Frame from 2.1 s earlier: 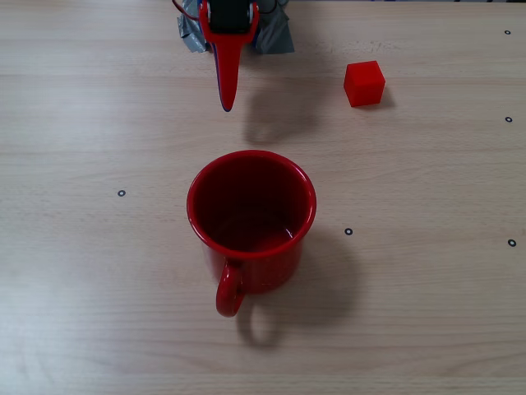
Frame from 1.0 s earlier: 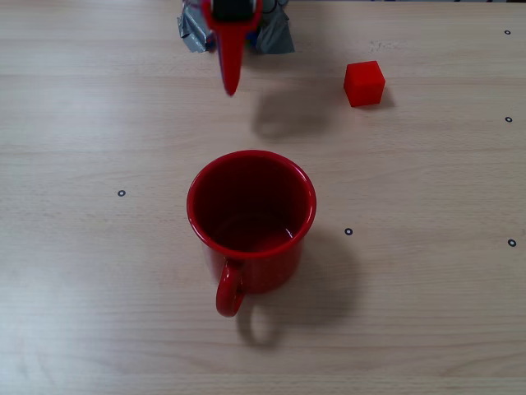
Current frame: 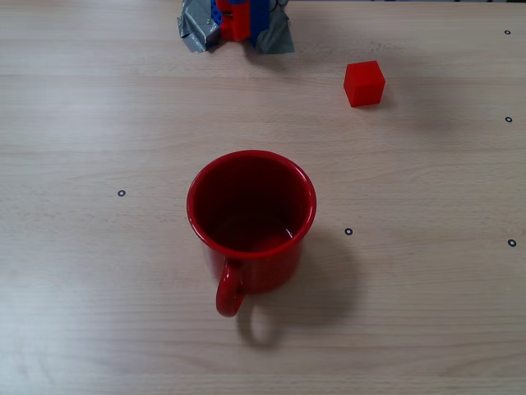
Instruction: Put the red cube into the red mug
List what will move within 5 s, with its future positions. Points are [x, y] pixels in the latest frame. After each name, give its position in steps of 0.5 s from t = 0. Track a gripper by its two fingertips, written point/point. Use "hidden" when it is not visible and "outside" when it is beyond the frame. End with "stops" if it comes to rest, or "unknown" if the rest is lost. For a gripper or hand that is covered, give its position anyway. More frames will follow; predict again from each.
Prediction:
gripper: outside outside [366, 1]/[369, 2] [369, 21]/[401, 44] [362, 30]/[419, 70] [358, 43]/[420, 85] [359, 60]/[419, 103] [359, 70]/[412, 114] [355, 80]/[389, 121] [353, 86]/[368, 119] [354, 86]/[364, 114]

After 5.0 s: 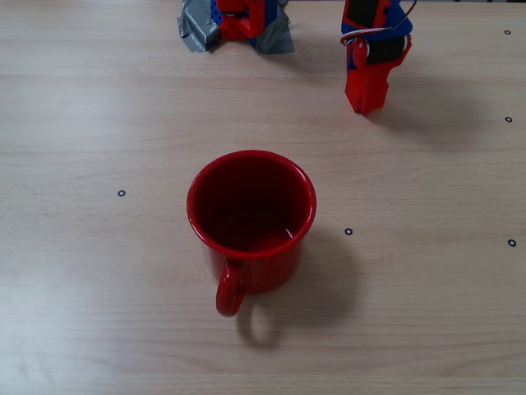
red cube: [367, 90] [357, 58] [366, 23] [330, 14] [282, 87] [261, 175] [250, 202] [253, 207] [257, 214] [261, 221] [261, 221]
gripper: [354, 86]/[364, 114] [344, 58]/[354, 84] [352, 27]/[368, 51] [320, 17]/[334, 34] [268, 97]/[281, 120] [247, 178]/[257, 209] [242, 203]/[246, 236] [245, 209]/[249, 239] [250, 223]/[253, 236] [254, 235]/[257, 234] outside

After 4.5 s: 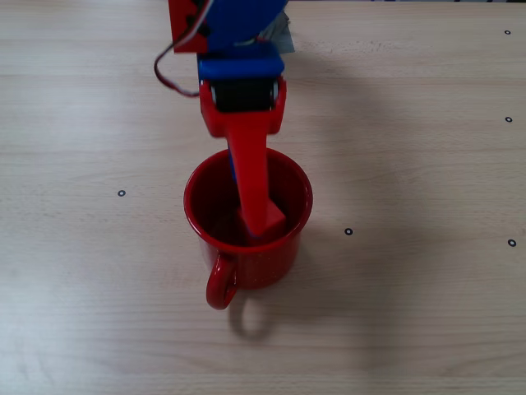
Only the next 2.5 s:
gripper: [254, 235]/[257, 234] outside outside outside [222, 107]/[223, 105] [224, 111]/[224, 109]

